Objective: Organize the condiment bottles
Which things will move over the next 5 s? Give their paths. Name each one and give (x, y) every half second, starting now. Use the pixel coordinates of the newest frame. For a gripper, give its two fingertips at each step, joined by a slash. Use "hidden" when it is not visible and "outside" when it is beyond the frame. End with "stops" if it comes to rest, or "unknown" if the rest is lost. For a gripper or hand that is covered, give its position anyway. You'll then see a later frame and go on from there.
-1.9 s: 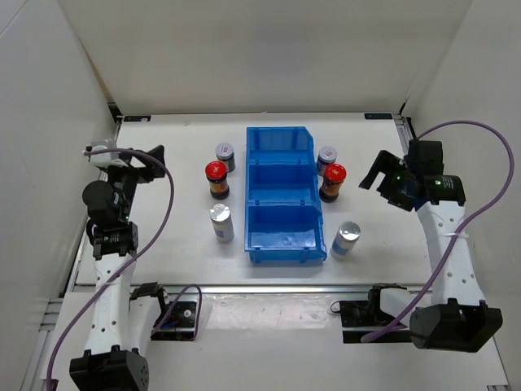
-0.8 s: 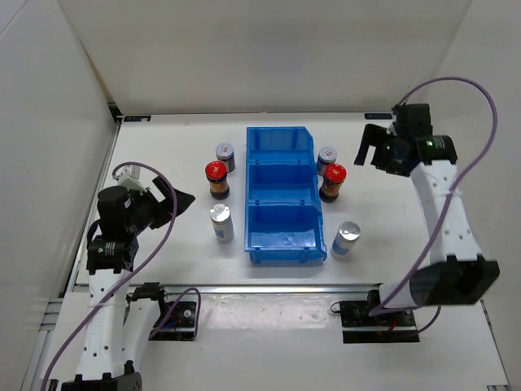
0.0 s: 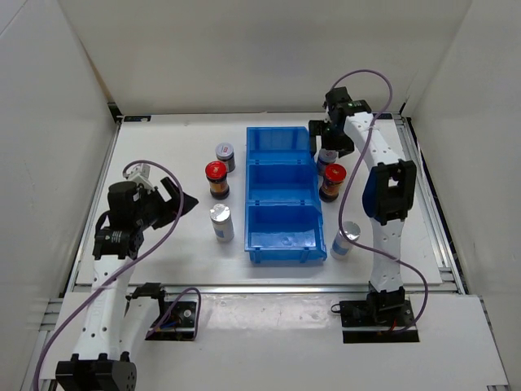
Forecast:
small white-lidded jar: (326, 160) (326, 160) (326, 144) (305, 145) (298, 150) stops
small white-lidded jar: (225, 157) (225, 157) (225, 157) (225, 157) (225, 157) (225, 157) (225, 157) (225, 157) (227, 152) (235, 133) (261, 139)
robot's left gripper: (176, 211)/(196, 200) (170, 205)/(190, 193) (154, 197)/(170, 179) (152, 196)/(167, 179) (142, 186)/(162, 172) (136, 175)/(158, 163) (158, 141)/(179, 135) (212, 141)/(234, 141) (217, 151)/(236, 151) (215, 126)/(233, 127) (260, 128)/(277, 131)
robot's right gripper: (313, 156)/(339, 156) (319, 160)/(336, 161) (320, 142)/(338, 144) (295, 136)/(312, 139) (291, 154)/(307, 158) (292, 118)/(315, 128) (314, 111)/(333, 125) (326, 111)/(345, 127) (332, 114)/(349, 130) (331, 122)/(349, 139) (330, 126)/(347, 143)

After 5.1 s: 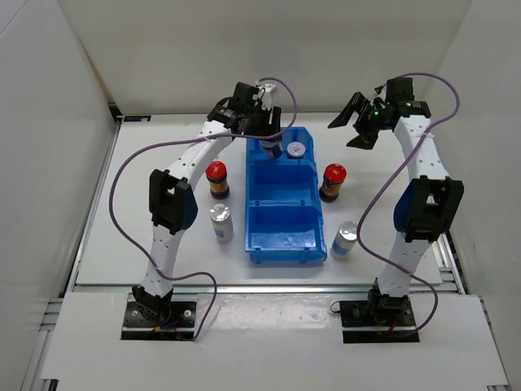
red-lidded sauce jar: (332, 182) (332, 182) (332, 182) (330, 181) (326, 157) (308, 167) (292, 179) stops
red-lidded sauce jar: (217, 180) (217, 180) (217, 180) (217, 180) (217, 180) (217, 180) (217, 180) (218, 180) (221, 179) (237, 149) (263, 170)
robot's left gripper: (264, 135)/(280, 139) (256, 146)/(277, 149) (227, 106)/(253, 106) (188, 150)/(216, 150) (180, 156)/(208, 156) (180, 160)/(207, 160) (190, 162)/(216, 162) (205, 164)/(230, 165) (211, 174)/(231, 175) (227, 142)/(249, 148) (255, 161)/(276, 169)
robot's right gripper: (330, 127)/(347, 143) (336, 138)/(356, 153) (337, 158)/(362, 169) (321, 179)/(346, 182) (317, 154)/(338, 154) (279, 168)/(299, 165) (282, 180)/(305, 177) (289, 142)/(318, 141) (310, 141)/(339, 144) (313, 161)/(342, 164) (317, 167)/(347, 170)

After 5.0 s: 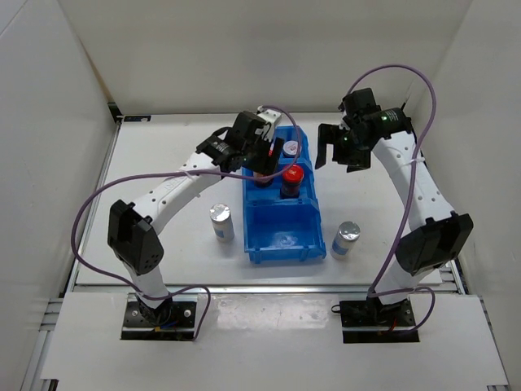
red-lidded sauce jar: (264, 169) (259, 182) stops
silver-capped white shaker: (345, 239) (345, 239) (345, 239) (344, 240) (328, 205) (313, 214) (308, 219) (302, 223) (305, 227) stops
robot's left gripper: (255, 159)/(276, 167) (248, 178)/(269, 183) (234, 150)/(259, 155) (201, 151)/(230, 156) (208, 174)/(237, 183) (201, 185)/(230, 192) (199, 188)/(228, 196) (198, 190)/(228, 198) (199, 195)/(228, 203) (203, 200)/(231, 207) (211, 210)/(229, 213)
robot's right gripper: (317, 167)/(346, 170) (324, 189)/(354, 193) (329, 214)/(360, 217) (332, 235)/(358, 238) (322, 202)/(343, 203) (301, 217)/(322, 213) (299, 225)/(320, 222) (292, 221)/(313, 218) (296, 229)/(315, 224) (279, 178)/(311, 174) (300, 163)/(332, 161)

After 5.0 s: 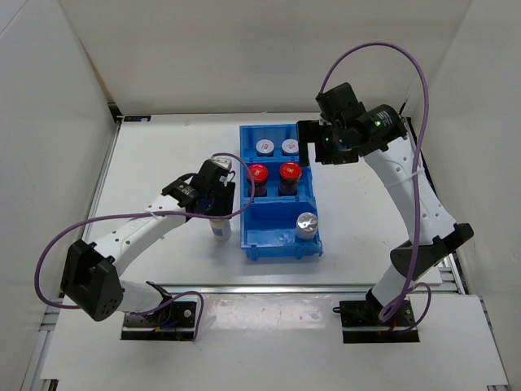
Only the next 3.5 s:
silver-capped white shaker: (220, 222) (233, 171) (274, 201) (267, 222) stops
robot's left gripper: (211, 210)/(230, 213) (223, 160)/(245, 163) (264, 188)/(283, 198) (263, 208)/(281, 218) (258, 196)/(284, 208) (214, 132)/(247, 135) (149, 160)/(180, 153) (149, 180)/(178, 172)
robot's right gripper: (300, 164)/(333, 161) (312, 168)/(345, 166) (317, 177)/(349, 175) (321, 184)/(354, 182) (326, 185)/(359, 184) (339, 177)/(374, 180) (344, 173)/(379, 178) (331, 172)/(365, 175)

